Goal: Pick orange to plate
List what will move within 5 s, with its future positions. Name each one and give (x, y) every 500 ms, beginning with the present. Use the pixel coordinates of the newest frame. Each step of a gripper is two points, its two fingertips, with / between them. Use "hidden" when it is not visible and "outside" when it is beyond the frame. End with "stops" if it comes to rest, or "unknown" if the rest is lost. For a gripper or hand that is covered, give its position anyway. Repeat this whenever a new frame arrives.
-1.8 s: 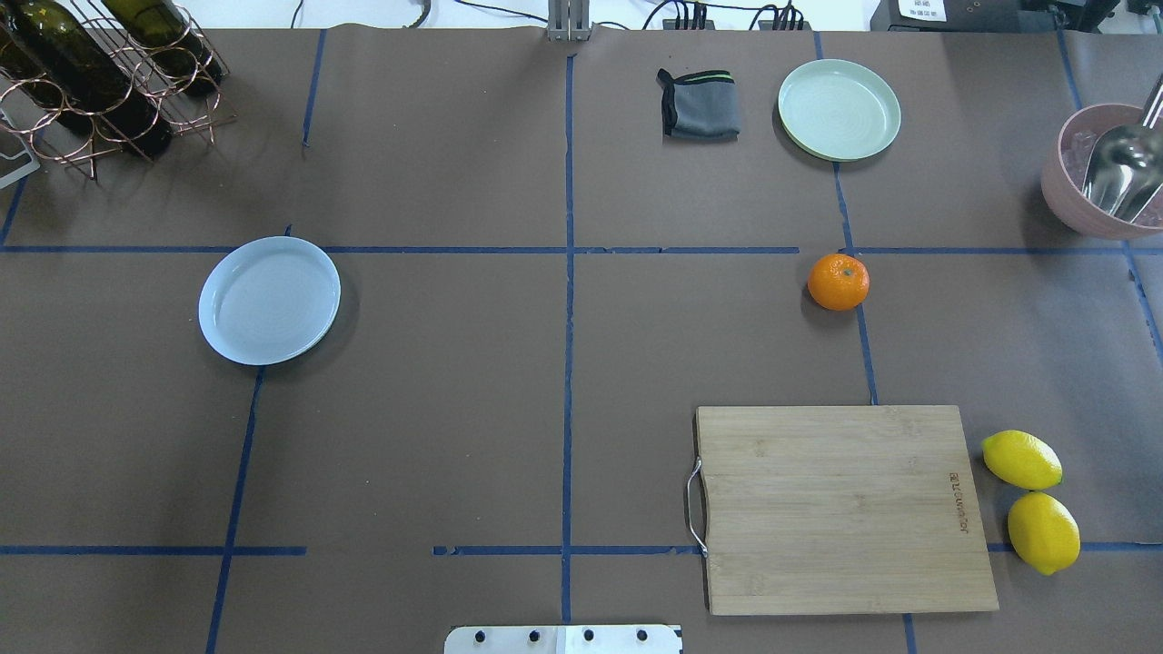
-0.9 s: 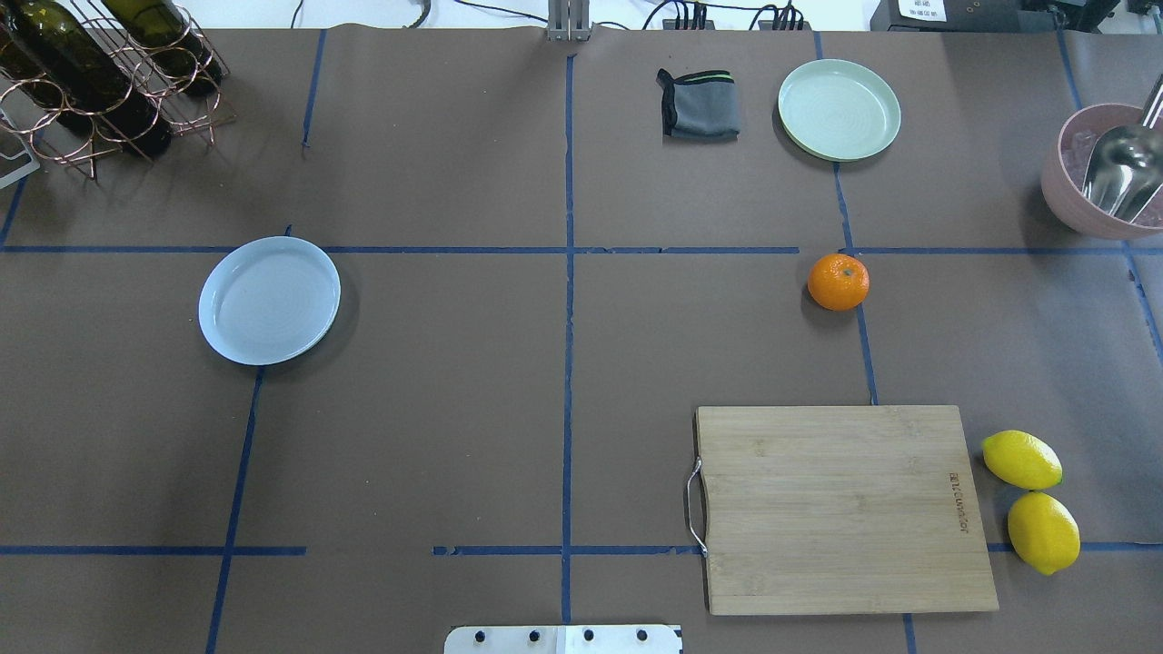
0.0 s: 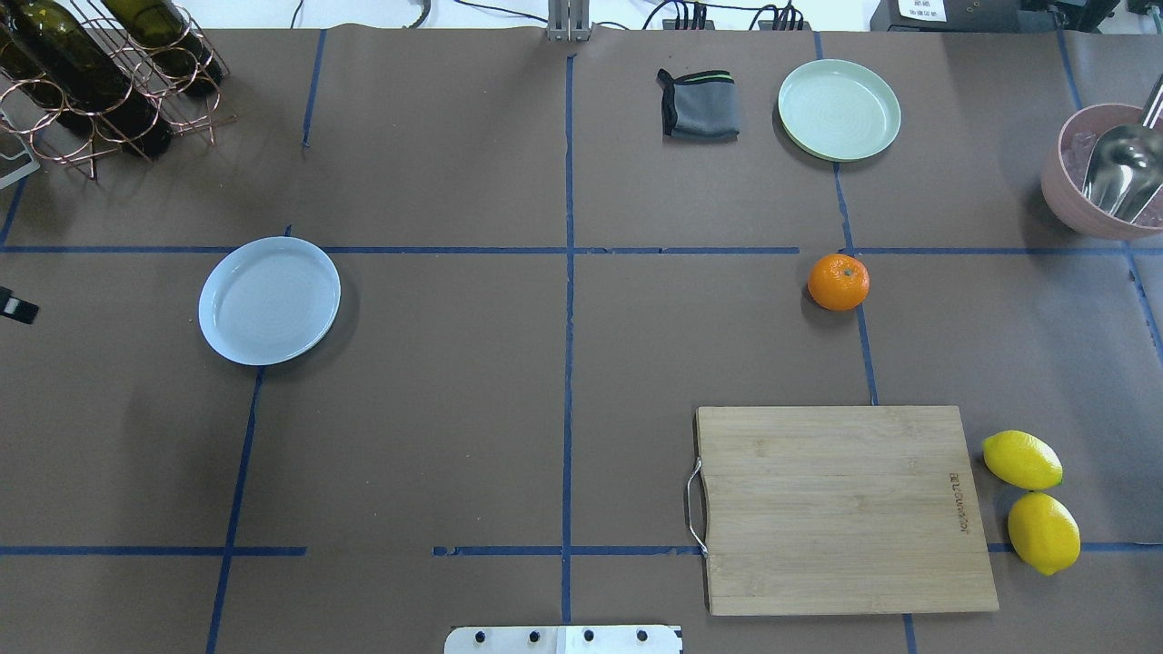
light blue plate: (269, 300) (269, 300) (269, 300) (269, 300) (292, 289) (427, 278) (555, 306) (578, 327) stops
robot's left gripper: outside/(28, 315) (137, 322)/(190, 321) (171, 322)/(214, 319) (188, 318)/(213, 316) (220, 304)/(221, 304) (349, 275)/(350, 274) (494, 323)/(495, 322) (511, 342)/(512, 341) (505, 344)/(507, 344) (470, 349)/(522, 331) (463, 350)/(522, 329)
robot's right gripper: outside outside outside outside outside outside outside outside (1097, 233)/(1145, 217) (939, 244)/(995, 228) (848, 263)/(913, 253)

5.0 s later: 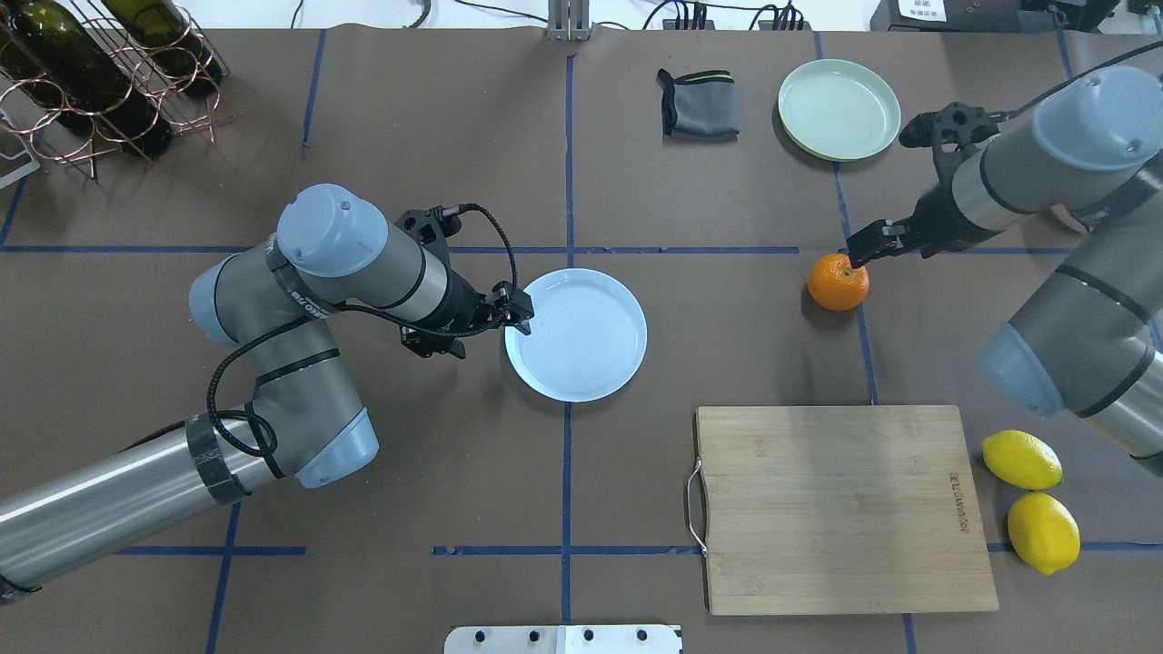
orange: (838, 282) (838, 282) (838, 282) (835, 280) (833, 279) (806, 282) (676, 307) (599, 327) (586, 336) stops
robot's left gripper: (464, 349)/(523, 329) (464, 351)/(523, 330) (467, 350)/(526, 328) (466, 350)/(525, 328) (459, 352)/(518, 330) (459, 352)/(518, 330) (409, 366)/(469, 343) (378, 375)/(439, 352) stops
robot's right gripper: (852, 261)/(916, 252) (821, 269)/(886, 262) (812, 272)/(876, 267) (804, 277)/(866, 271) (804, 278)/(862, 272) (790, 270)/(842, 267) (642, 290)/(695, 300) (561, 318)/(614, 330) (558, 323)/(611, 334) (562, 321)/(615, 332) (552, 317)/(616, 330)

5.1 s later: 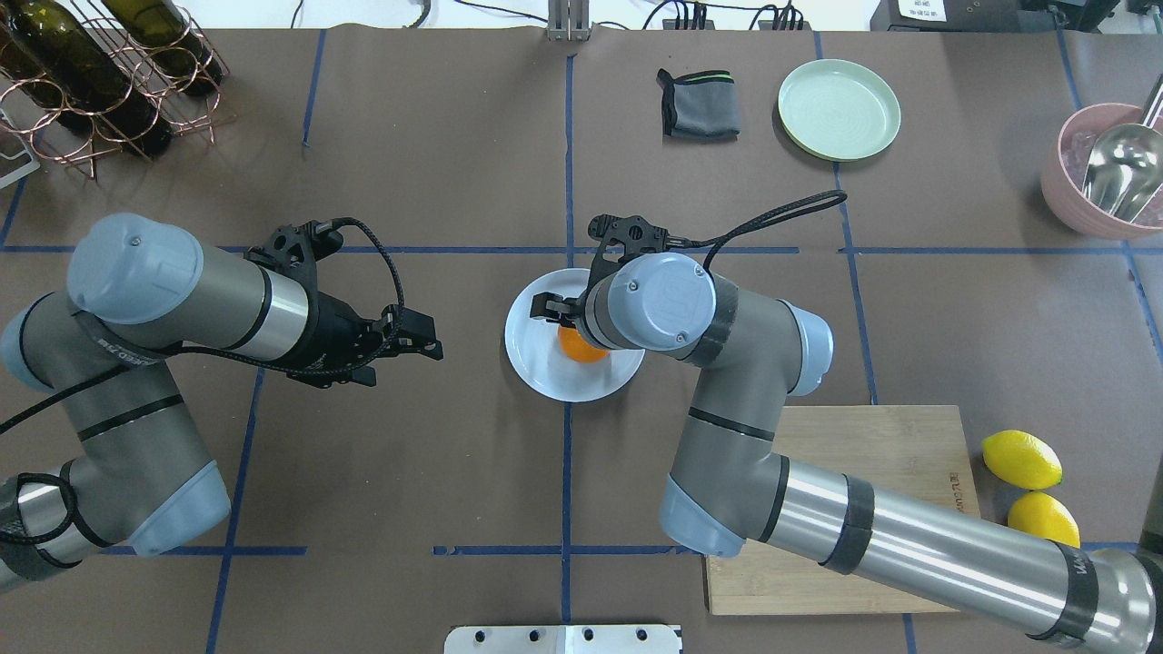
robot's left gripper: (376, 375)/(436, 352) (320, 387)/(382, 366) (160, 352)/(224, 353) outside outside outside outside outside outside outside outside
robot's right gripper: (552, 315)/(617, 328) (624, 288)/(692, 308) (895, 225)/(963, 241) outside outside outside stops

